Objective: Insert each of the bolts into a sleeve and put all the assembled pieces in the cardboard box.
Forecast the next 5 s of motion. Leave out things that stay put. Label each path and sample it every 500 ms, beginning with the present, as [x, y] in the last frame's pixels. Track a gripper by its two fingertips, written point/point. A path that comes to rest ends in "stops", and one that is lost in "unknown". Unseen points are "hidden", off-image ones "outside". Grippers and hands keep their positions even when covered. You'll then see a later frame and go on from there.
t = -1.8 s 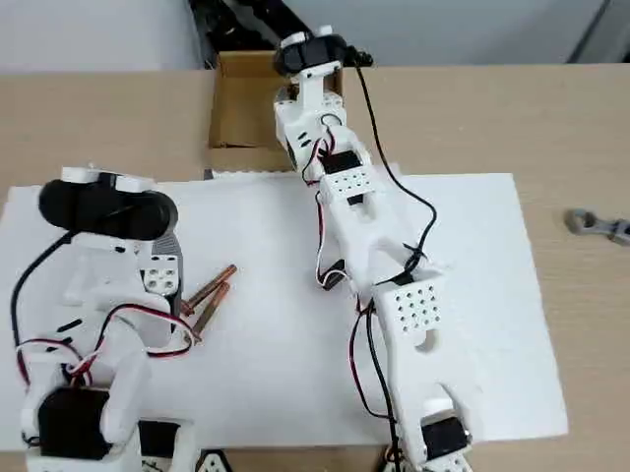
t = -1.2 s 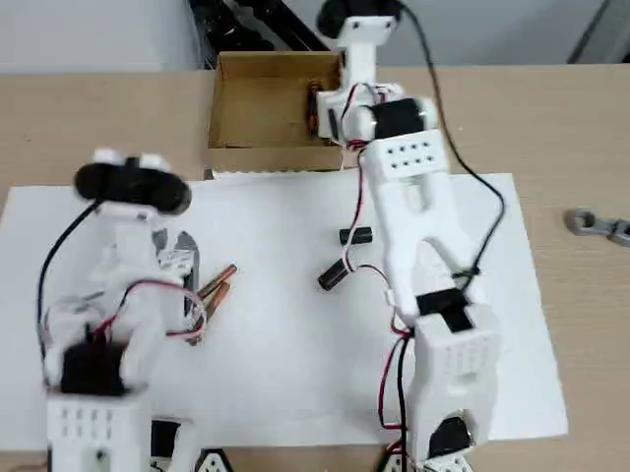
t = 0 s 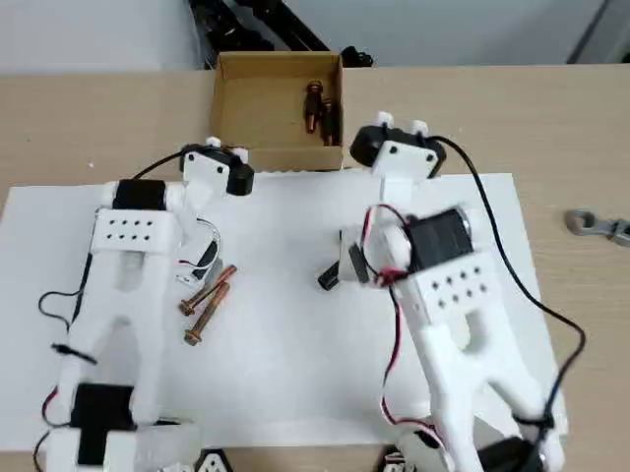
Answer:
copper bolt: [208, 314] [209, 314] [210, 315] [212, 316] [212, 314] [212, 312] [216, 277] [218, 268] stops
left gripper: [195, 259]/[219, 271] [196, 270]/[220, 287] [198, 281]/[221, 304] [199, 292]/[222, 320] [200, 299]/[218, 320] [202, 305]/[214, 321] [190, 274]/[194, 289] [191, 266]/[192, 288] [195, 267]/[195, 298] [189, 272]/[204, 312] [185, 284]/[210, 304]
right gripper: [346, 248]/[368, 242] [350, 255]/[372, 249] [354, 262]/[376, 256] [358, 269]/[380, 264] [358, 269]/[380, 264] [358, 269]/[380, 264] [357, 274]/[378, 268] [355, 274]/[377, 269] [354, 273]/[376, 267] [352, 271]/[374, 265] [349, 271]/[371, 265]

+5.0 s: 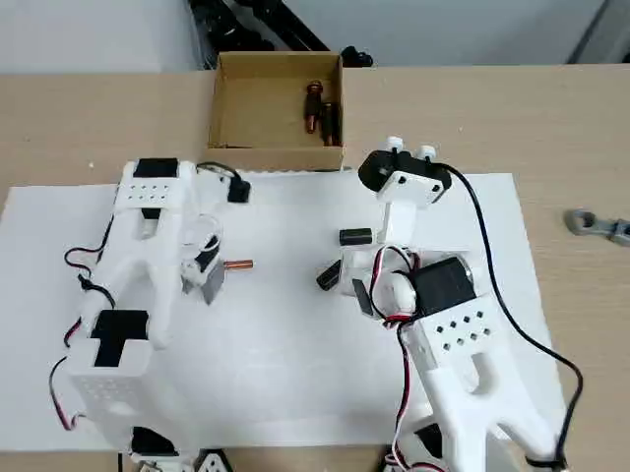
copper bolt: [218, 266] [218, 266] [218, 266] [218, 266] [218, 266] [217, 270] [218, 269] [211, 280] [211, 265] [207, 223] [187, 208]
left gripper: [185, 284]/[210, 304] [166, 266]/[195, 271] [150, 253]/[180, 245] [153, 259]/[177, 241] [190, 272]/[212, 259] [196, 280]/[223, 266] [194, 282]/[226, 260] [196, 278]/[210, 271] [199, 262]/[213, 258] [197, 216]/[212, 215] [178, 205]/[194, 204]
right gripper: [349, 271]/[371, 265] [349, 271]/[371, 265] [349, 271]/[371, 265] [347, 268]/[369, 262] [345, 266]/[367, 260] [341, 264]/[363, 258] [341, 264]/[362, 258] [341, 264]/[362, 258] [341, 264]/[362, 258] [330, 264]/[353, 260] [324, 264]/[349, 262]

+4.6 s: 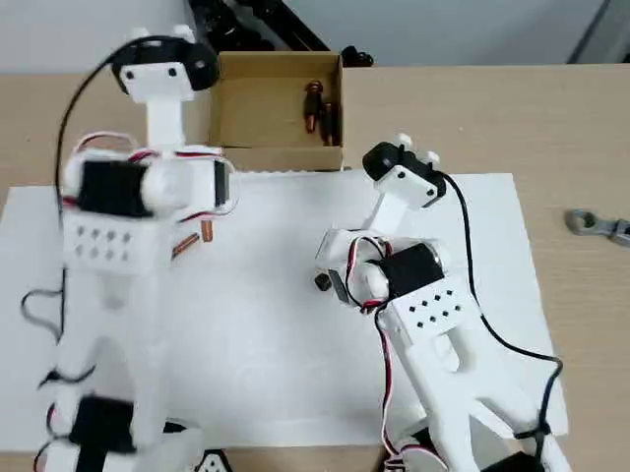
copper bolt: [206, 214] [183, 207] [159, 199] [140, 192] [137, 189] [132, 183] [115, 166] [88, 147] [110, 122] [161, 103] [219, 111]
black sleeve: [331, 275] [331, 275] [331, 275] [331, 275] [331, 276] [331, 280] [326, 266] [329, 206] [355, 190] [369, 224] [353, 240]
left gripper: [197, 206]/[212, 206] [174, 204]/[189, 203] [150, 202]/[167, 200] [131, 199]/[149, 197] [129, 197]/[147, 194] [124, 191]/[143, 188] [106, 173]/[130, 169] [79, 156]/[107, 149] [100, 132]/[129, 125] [152, 112]/[178, 106] [210, 120]/[235, 115]
right gripper: [328, 264]/[351, 261] [323, 264]/[349, 262] [318, 265]/[347, 264] [314, 266]/[344, 266] [317, 268]/[344, 267] [318, 272]/[342, 270] [312, 258]/[335, 255] [313, 207]/[339, 201] [337, 191]/[367, 184] [351, 223]/[380, 212] [336, 239]/[363, 225]

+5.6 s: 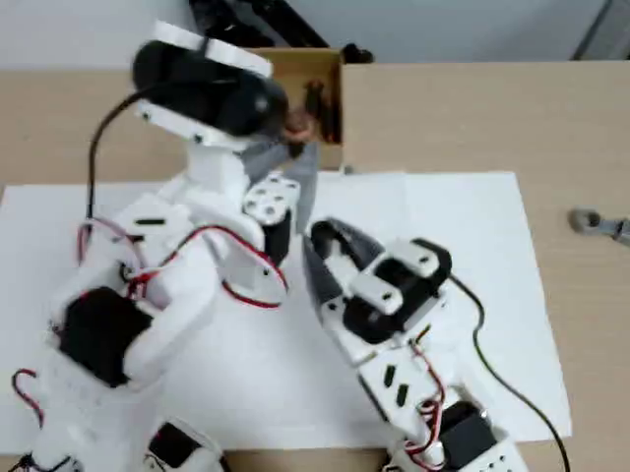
copper bolt: [297, 137] [304, 145] [309, 154] [311, 161] [311, 167] [305, 170] [305, 176] [310, 180] [317, 185] [324, 185] [325, 185]
left gripper: [286, 147]/[312, 144] [293, 154]/[318, 153] [299, 161]/[322, 161] [300, 166]/[325, 167] [300, 171]/[326, 172] [294, 173]/[320, 174] [295, 179]/[320, 181] [299, 183]/[323, 186] [306, 187]/[330, 191] [313, 189]/[336, 194] [314, 189]/[337, 194]
right gripper: [307, 239]/[332, 221] [309, 245]/[332, 221] [310, 250]/[332, 221] stops

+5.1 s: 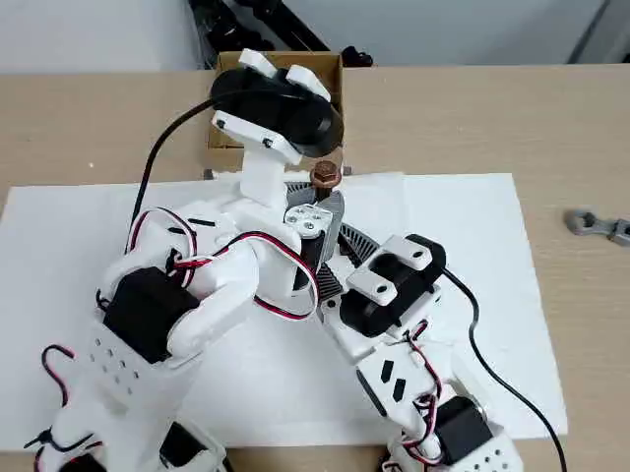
copper bolt: [325, 185] [327, 189] [326, 213] hidden [345, 165] [319, 69] [310, 60] [301, 90] [318, 103] stops
black sleeve: hidden hidden hidden [323, 243] [344, 177] [320, 76] hidden hidden [315, 126] stops
left gripper: [314, 189]/[337, 194] [316, 191]/[339, 196] [312, 206]/[356, 220] [291, 186]/[335, 201] [167, 165]/[194, 169] [134, 198]/[157, 198] [134, 210]/[156, 209] [136, 219]/[157, 218] [145, 236]/[169, 241] [156, 250]/[176, 271] [143, 243]/[161, 266]
right gripper: [311, 251]/[334, 221] [312, 252]/[335, 222] [311, 251]/[334, 221] [309, 253]/[333, 223] [328, 163]/[360, 156] [303, 71]/[333, 66] [297, 63]/[325, 60] [292, 95]/[318, 91] [309, 100]/[336, 96] [359, 136]/[386, 131] [401, 207]/[422, 204]

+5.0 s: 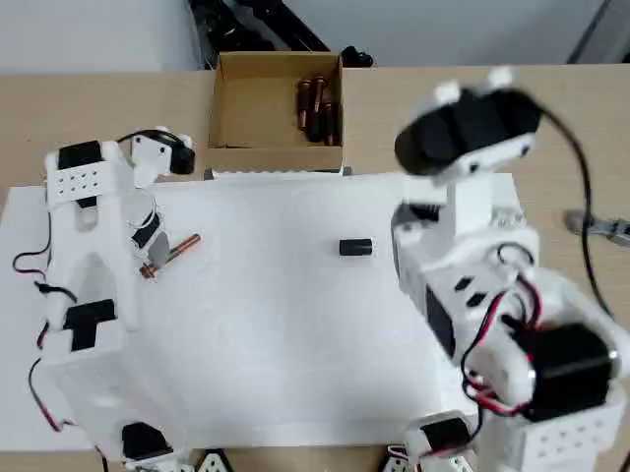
copper bolt: [170, 256] [172, 257] [173, 250] [184, 233] [192, 290] [181, 286] [183, 291] [185, 295] stops
left gripper: [143, 243]/[161, 266] [152, 255]/[168, 277] [157, 254]/[167, 267] [160, 239]/[168, 253] [163, 283]/[163, 300] [153, 277]/[152, 297] [156, 272]/[170, 292] [159, 266]/[189, 288] [158, 268]/[199, 284] [153, 283]/[198, 280] [148, 297]/[197, 276]
right gripper: [401, 207]/[422, 204] [403, 263]/[421, 260] [405, 270]/[422, 267] [402, 269]/[420, 266] [392, 264]/[406, 261] [418, 246]/[432, 239] [412, 257]/[425, 250] [405, 268]/[418, 261] [393, 271]/[405, 265] [373, 264]/[384, 257] [352, 257]/[363, 250]

